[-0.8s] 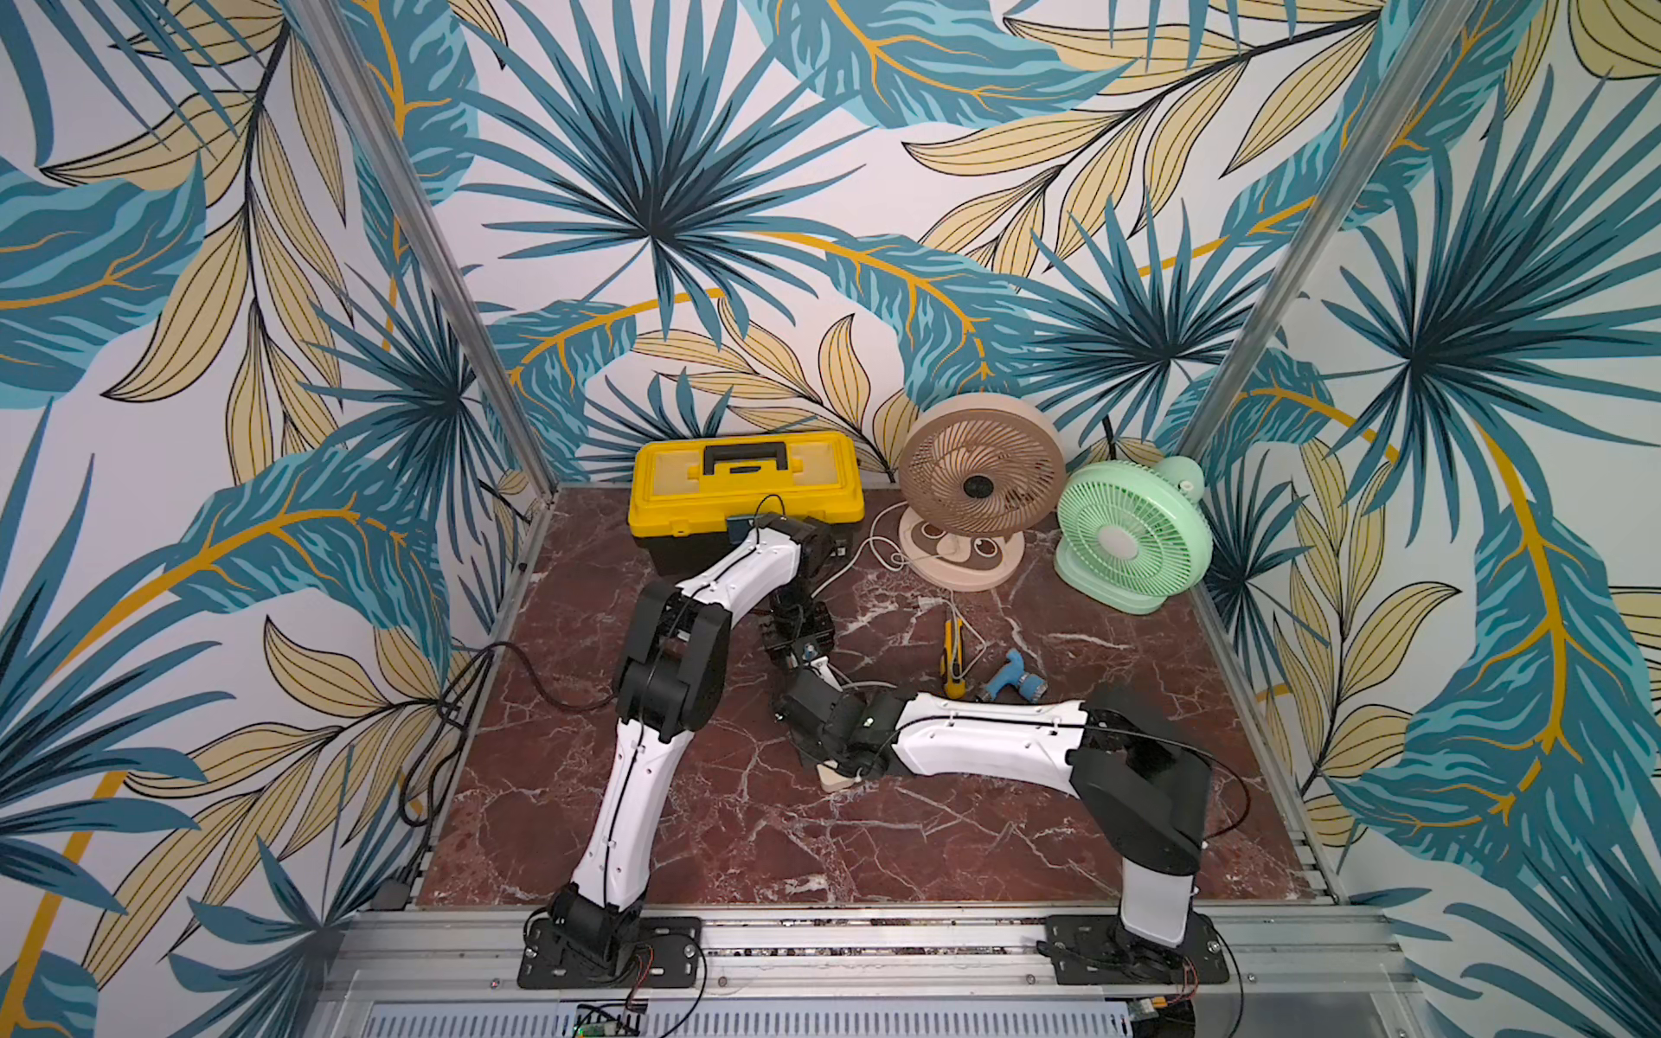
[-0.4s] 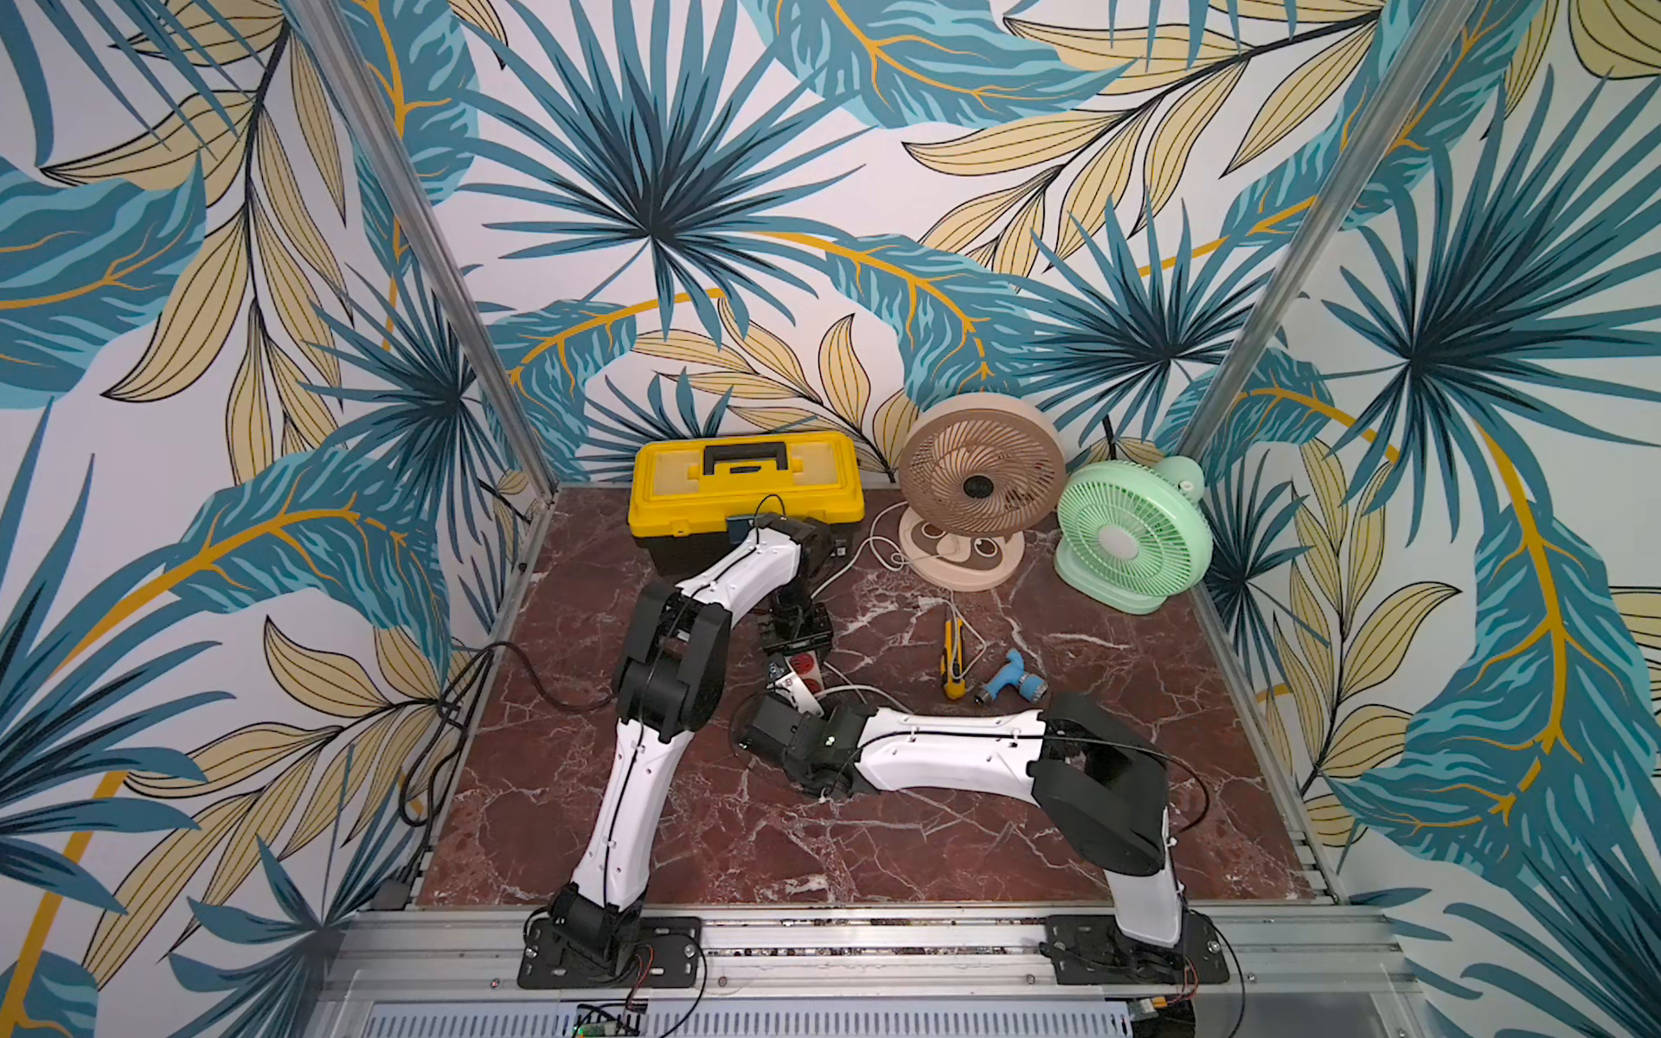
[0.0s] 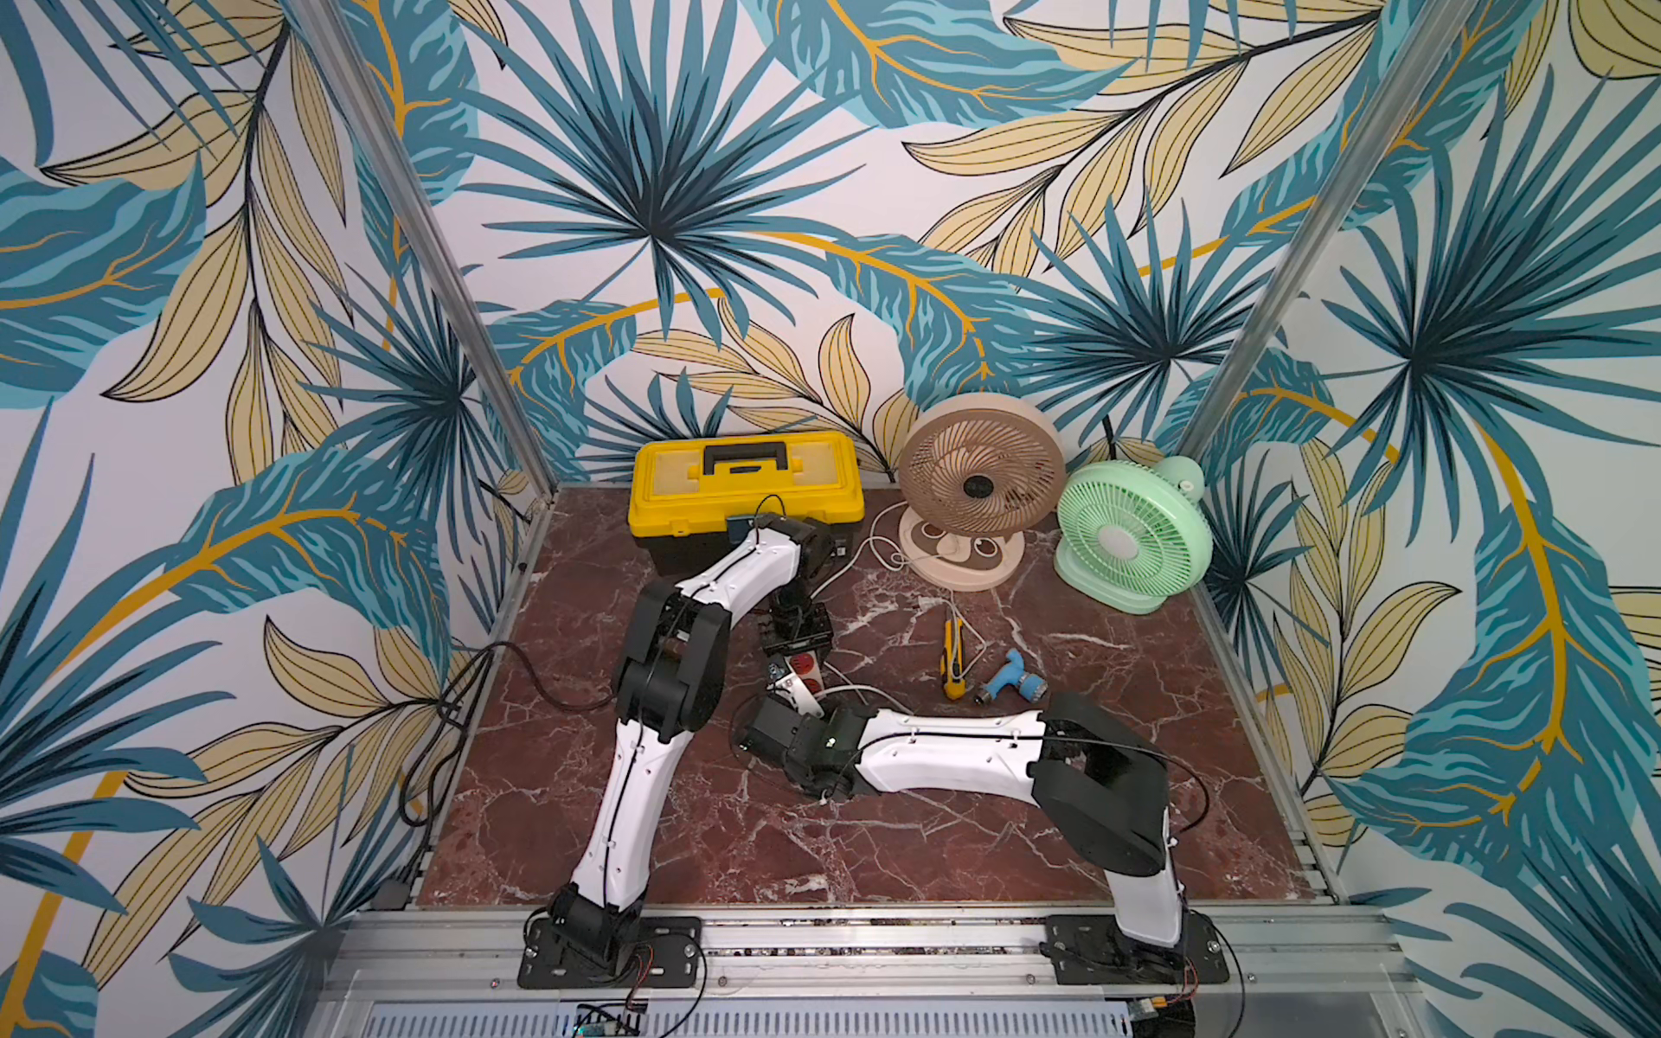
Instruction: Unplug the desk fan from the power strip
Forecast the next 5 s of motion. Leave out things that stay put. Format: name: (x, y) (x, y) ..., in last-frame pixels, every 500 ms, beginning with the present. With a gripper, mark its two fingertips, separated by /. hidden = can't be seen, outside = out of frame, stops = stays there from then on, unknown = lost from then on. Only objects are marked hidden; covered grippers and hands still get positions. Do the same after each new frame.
white fan plug and cord: (856, 649) (856, 641) (856, 641) (859, 649) (862, 651) (859, 641) (863, 633) (864, 625) (864, 617) stops
left gripper: (781, 659)/(820, 651) (781, 659)/(820, 651) (781, 659)/(820, 651) (781, 659)/(820, 651) (781, 659)/(820, 651) (781, 659)/(820, 651) (780, 659)/(820, 651) (777, 659)/(820, 651) (770, 657)/(819, 648) (740, 648)/(800, 633) (699, 641)/(764, 617)
right gripper: (797, 706)/(818, 698) (799, 698)/(823, 685) (799, 698)/(823, 685) (794, 706)/(818, 701) (792, 708)/(815, 706) (799, 698)/(823, 685) (821, 690)/(845, 675) (845, 671)/(868, 656) (866, 631)/(887, 616) (830, 607)/(858, 597) (791, 597)/(830, 592)

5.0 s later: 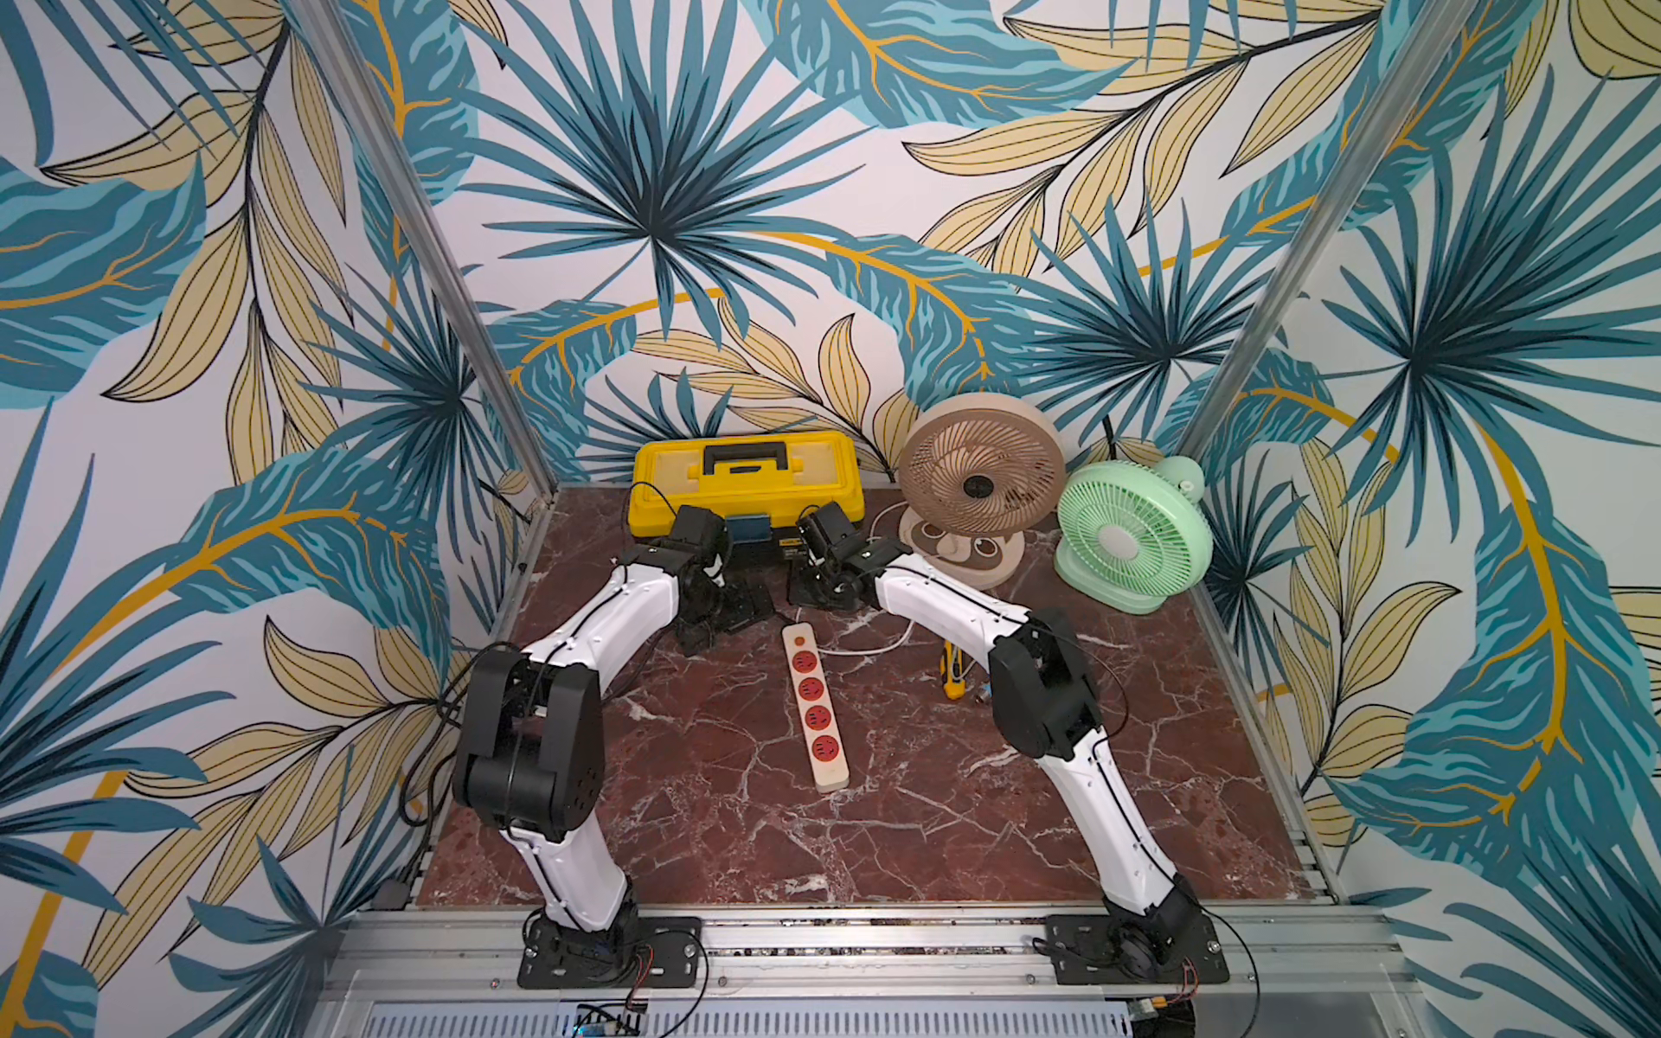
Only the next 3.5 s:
left gripper: (701, 641)/(766, 618) (680, 641)/(745, 615) (654, 620)/(724, 599) (611, 609)/(692, 599) (583, 628)/(685, 612) (594, 630)/(694, 622) (602, 628)/(696, 633) (608, 630)/(699, 635)
right gripper: (792, 597)/(830, 592) (784, 602)/(823, 594) (794, 602)/(833, 589) (863, 619)/(905, 604) (975, 635)/(1056, 620) (1034, 647)/(1128, 644) (1056, 649)/(1150, 659) (1051, 641)/(1142, 648)

